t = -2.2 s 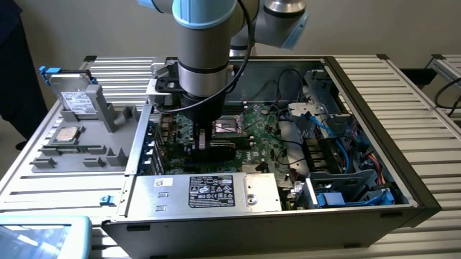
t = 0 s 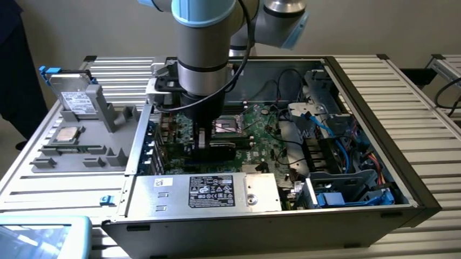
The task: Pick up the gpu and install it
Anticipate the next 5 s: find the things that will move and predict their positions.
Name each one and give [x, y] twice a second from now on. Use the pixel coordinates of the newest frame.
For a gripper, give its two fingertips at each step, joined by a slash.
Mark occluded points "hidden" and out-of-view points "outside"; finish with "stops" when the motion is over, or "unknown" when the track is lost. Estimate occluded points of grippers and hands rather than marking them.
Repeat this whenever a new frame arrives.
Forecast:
gripper: [203, 149]/[203, 159] [202, 143]/[202, 153] [202, 136]/[201, 146] [201, 133]/[201, 143] [201, 133]/[201, 143] [201, 133]/[201, 143] [201, 133]/[201, 143] [201, 136]/[201, 141] [199, 139]/[199, 139] [194, 141]/[194, 141] [193, 143]/[193, 144]

